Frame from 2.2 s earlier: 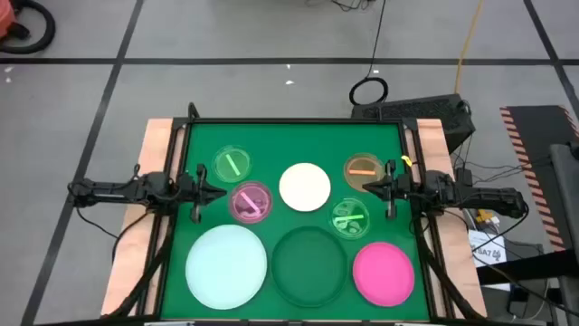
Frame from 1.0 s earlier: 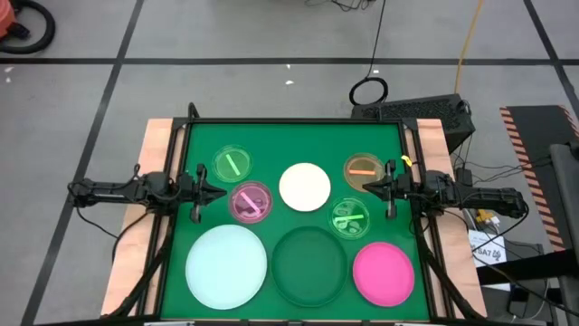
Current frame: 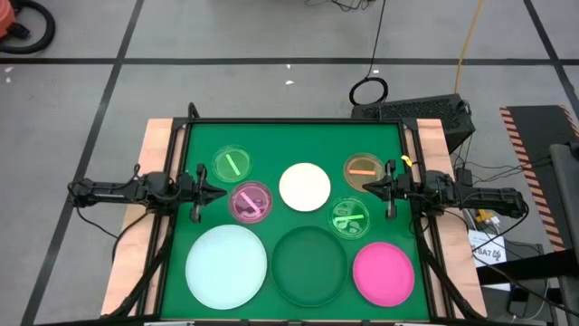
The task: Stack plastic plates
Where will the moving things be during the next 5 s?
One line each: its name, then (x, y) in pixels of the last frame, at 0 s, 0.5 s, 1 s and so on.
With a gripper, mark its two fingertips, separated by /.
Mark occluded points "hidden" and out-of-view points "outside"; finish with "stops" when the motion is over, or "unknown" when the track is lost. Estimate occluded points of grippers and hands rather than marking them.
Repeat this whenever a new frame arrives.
robot's left gripper: (226, 193)/(226, 195) (226, 193)/(226, 195) (226, 193)/(226, 195) (226, 193)/(226, 195) (226, 193)/(226, 195) (226, 193)/(226, 195) (226, 193)/(226, 194) (226, 193)/(226, 194) (223, 187)/(223, 188) (216, 169)/(216, 171) (243, 168)/(243, 169)
robot's right gripper: (362, 188)/(362, 187) (362, 188)/(362, 187) (362, 188)/(362, 187) (362, 187)/(362, 187) (376, 168)/(376, 167) (373, 157)/(373, 157) (365, 148)/(365, 147) (354, 139)/(354, 139) (336, 152)/(336, 152) (339, 170)/(339, 169) (346, 198)/(346, 197)

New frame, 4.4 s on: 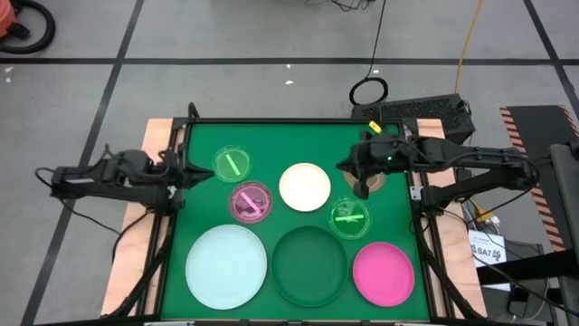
dark green plate: (309, 266) (309, 266) (309, 266) (309, 266) (309, 266) (307, 264) (305, 263) (296, 258) (292, 253) stops
robot's left gripper: (216, 172)/(216, 174) (236, 165)/(236, 167) (260, 192)/(260, 193) (261, 214)/(261, 215) (259, 220)/(260, 221) (259, 220)/(259, 221) (257, 217)/(260, 222) (251, 217)/(262, 222) (255, 217)/(270, 225) (261, 219)/(268, 222) (261, 222)/(262, 222)
robot's right gripper: (336, 166)/(336, 166) (344, 192)/(344, 192) (343, 207)/(343, 207) (324, 226)/(325, 222) (316, 233)/(317, 224) (315, 231)/(315, 230) (314, 226)/(314, 226) (312, 222)/(312, 222) (306, 212)/(306, 212) stops

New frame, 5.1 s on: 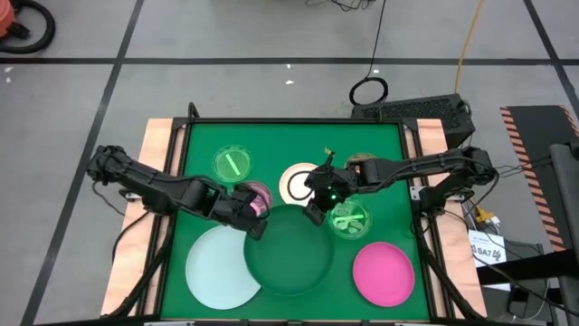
dark green plate: (289, 250) (259, 257) (230, 265) (221, 266) (220, 268) (223, 262) (223, 260) (223, 260) (223, 263) (222, 266) (222, 268)
robot's left gripper: (259, 221)/(260, 222) (242, 230)/(242, 230) (213, 229)/(213, 230) (210, 227)/(210, 227) (212, 230)/(212, 231) (214, 225)/(215, 228) (216, 218)/(217, 221) (217, 215)/(219, 218) (222, 223)/(224, 226) (230, 225)/(232, 228) (244, 235)/(246, 238)
robot's right gripper: (303, 212)/(305, 209) (298, 212)/(305, 205) (297, 213)/(305, 206) (294, 224)/(301, 215) (294, 226)/(301, 217) (295, 226)/(302, 217) (311, 230)/(318, 222) (320, 239)/(327, 230) (324, 248)/(331, 239) (340, 255)/(347, 245) (380, 252)/(384, 238)

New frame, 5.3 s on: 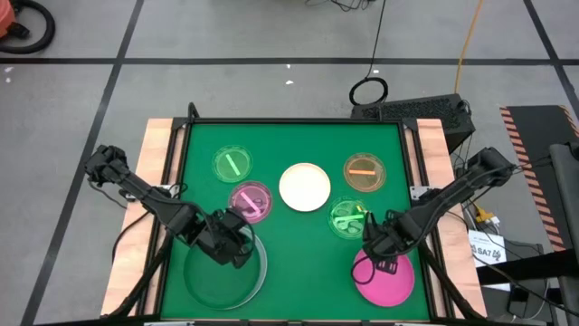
pink plate: (384, 273) (384, 273) (383, 279) (371, 286) (345, 280) (326, 260) (319, 247) (314, 237) (313, 235) (308, 234) (309, 243)
robot's left gripper: (248, 240)/(250, 243) (247, 242)/(249, 244) (248, 241)/(250, 243) (253, 237)/(256, 239) (272, 241)/(278, 245) (280, 244)/(289, 247) (284, 232)/(295, 237) (288, 221)/(294, 225) (284, 223)/(288, 225) (284, 224)/(285, 225) (283, 234)/(284, 234)
robot's right gripper: (383, 253)/(385, 239) (386, 252)/(387, 239) (383, 250)/(383, 248) (375, 259)/(375, 259) (357, 256)/(357, 255) (342, 236)/(342, 236) (337, 223)/(337, 223) (333, 217)/(333, 216) (332, 214)/(332, 214) (328, 212)/(328, 211) (330, 220)/(333, 215)

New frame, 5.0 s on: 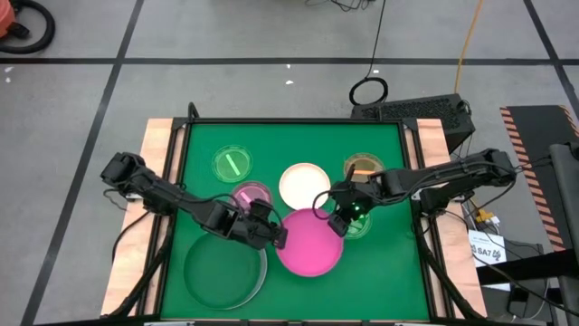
pink plate: (309, 243) (292, 258) (252, 268) (227, 266) (215, 270) (216, 271) (218, 270) (220, 267) (221, 263) (224, 263) (226, 265)
robot's left gripper: (283, 234)/(284, 234) (273, 245)/(273, 245) (231, 247)/(231, 248) (214, 246)/(214, 247) (205, 245)/(206, 245) (211, 245)/(212, 247) (214, 242)/(215, 244) (216, 238)/(216, 241) (223, 228)/(224, 235) (209, 218)/(212, 223) (194, 230)/(198, 235)
robot's right gripper: (330, 220)/(333, 215) (343, 216)/(348, 208) (353, 218)/(356, 208) (348, 222)/(352, 211) (348, 225)/(353, 215) (347, 226)/(352, 217) (345, 223)/(351, 214) (345, 221)/(351, 212) (344, 216)/(350, 208) (343, 216)/(350, 209) (338, 214)/(345, 208)

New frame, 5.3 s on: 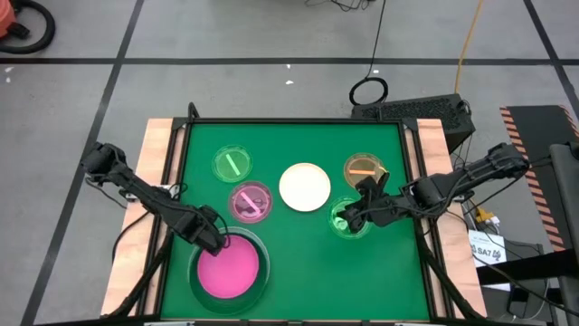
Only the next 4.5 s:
small cream plate: (305, 187) (305, 187) (305, 187) (305, 187) (305, 187) (304, 188) (302, 191) (299, 194) (294, 200) (293, 202)
robot's left gripper: (200, 237)/(205, 241) (209, 231)/(214, 235) (226, 215)/(231, 218) (227, 207)/(233, 211) (227, 202)/(232, 205) (227, 201)/(232, 205) (230, 203)/(235, 207) (236, 199)/(248, 203) (244, 195)/(255, 199) (255, 192)/(267, 194)
robot's right gripper: (337, 213)/(345, 208) (334, 200)/(342, 196) (335, 171)/(345, 168) (327, 173)/(335, 169) (321, 176)/(329, 171) (324, 179)/(325, 178) (318, 181)/(318, 181) (323, 181)/(323, 181) (319, 189)/(320, 189) (319, 193)/(320, 193)

